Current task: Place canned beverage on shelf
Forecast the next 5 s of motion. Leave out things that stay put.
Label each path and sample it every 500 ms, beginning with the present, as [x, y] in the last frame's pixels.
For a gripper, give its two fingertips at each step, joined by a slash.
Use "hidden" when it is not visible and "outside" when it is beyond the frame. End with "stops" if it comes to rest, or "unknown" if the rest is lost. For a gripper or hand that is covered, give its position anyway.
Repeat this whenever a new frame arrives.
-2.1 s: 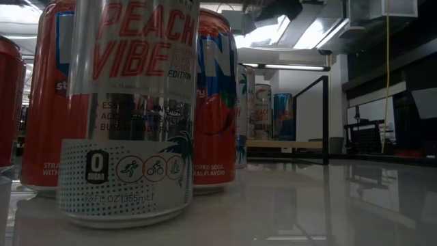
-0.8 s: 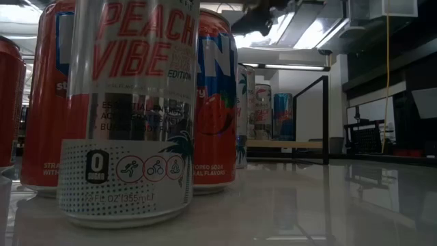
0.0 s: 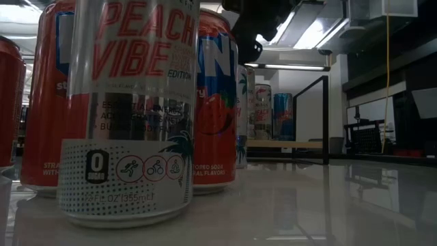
white Celsius Peach Vibe can: [229, 115] [229, 115] [229, 115] [228, 116] [223, 120] [217, 138] [213, 149] [213, 149] [213, 149] [216, 149] [236, 139]
right gripper: [222, 72]/[205, 68] [223, 74]/[205, 71] [225, 74]/[206, 70] [225, 69]/[204, 67] [223, 80]/[200, 77] [227, 83]/[195, 81] [234, 87]/[191, 86] [248, 94]/[190, 92] [247, 125]/[191, 122] [249, 153]/[198, 148] [257, 143]/[214, 139]

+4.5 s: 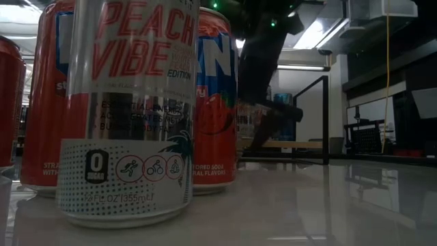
white Celsius Peach Vibe can: [216, 149] [236, 139] [256, 128] [284, 72] [248, 46] [245, 36] [301, 17] [340, 28] [316, 61] [302, 87] [294, 110]
right gripper: [249, 153]/[198, 148] [257, 143]/[214, 139] [266, 132]/[229, 130] [291, 71]/[246, 78] [257, 39]/[219, 49] [248, 24]/[214, 32] [294, 3]/[262, 11] [330, 11]/[307, 15] [305, 38]/[287, 36] [288, 67]/[274, 65] [278, 92]/[266, 91]

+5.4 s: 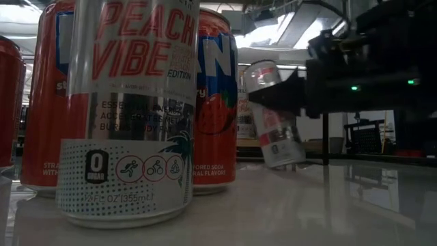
white Celsius Peach Vibe can: [274, 113] [257, 103] [259, 105] [259, 106] [257, 105] [248, 104] [248, 104] [248, 106] [249, 106] [247, 108] [238, 113]
right gripper: [259, 98]/[248, 96] [246, 88]/[234, 86] [246, 90]/[235, 88] [246, 91]/[235, 89] [244, 90]/[232, 88] [236, 88]/[224, 86] [236, 88]/[223, 86] [236, 89]/[223, 87] [236, 87]/[224, 85] [240, 82]/[233, 83] [259, 44]/[256, 61]
left gripper: outside outside outside [249, 46]/[222, 47] [255, 49]/[222, 52] [257, 53]/[222, 56] [255, 64]/[222, 65] [254, 66]/[222, 68] [254, 68]/[222, 69] [253, 70]/[221, 71] [248, 74]/[218, 74]

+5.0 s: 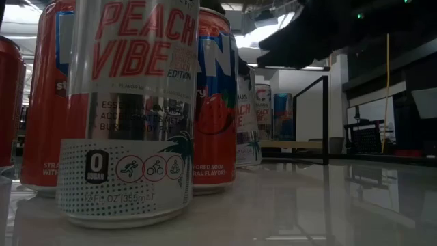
white Celsius Peach Vibe can: [238, 113] [227, 114] [218, 115] [222, 115] stops
right gripper: [259, 44]/[256, 61] [262, 34]/[257, 54] [262, 34]/[257, 54] [262, 34]/[257, 54] [261, 30]/[256, 50] [254, 16]/[255, 31] outside outside [220, 51]/[208, 48] [222, 57]/[206, 54] [224, 63]/[206, 61]
left gripper: [248, 74]/[218, 74] [238, 74]/[208, 74] [230, 74]/[201, 74] [234, 74]/[204, 74] [239, 71]/[205, 71] [228, 48]/[196, 49] outside outside outside outside outside

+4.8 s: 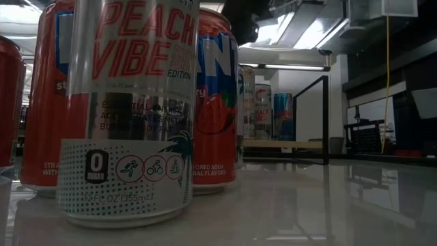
white Celsius Peach Vibe can: [225, 115] [225, 115] [225, 115] [225, 115] [227, 113] [230, 108] [233, 103] [241, 87] [255, 53] [274, 41] [293, 62]
right gripper: [223, 60]/[205, 57] [226, 68]/[207, 65] [229, 75]/[209, 73] [229, 79]/[211, 77] [229, 77]/[213, 76] [231, 73]/[218, 72] [232, 68]/[222, 67] [238, 52]/[233, 51] [251, 17]/[255, 19] [273, 3]/[278, 5] [291, 30]/[295, 31]

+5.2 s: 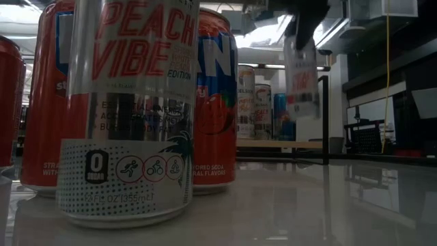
white Celsius Peach Vibe can: [301, 77] [285, 94] [272, 105] [268, 107] stops
right gripper: [299, 50]/[301, 51] [282, 70]/[286, 70] [270, 84]/[275, 83] [266, 87]/[272, 86] [264, 87]/[269, 86] [266, 87]/[270, 86] [266, 87]/[270, 86] [266, 87]/[269, 85] [266, 86]/[268, 85] [262, 76]/[266, 74] [258, 67]/[263, 64]

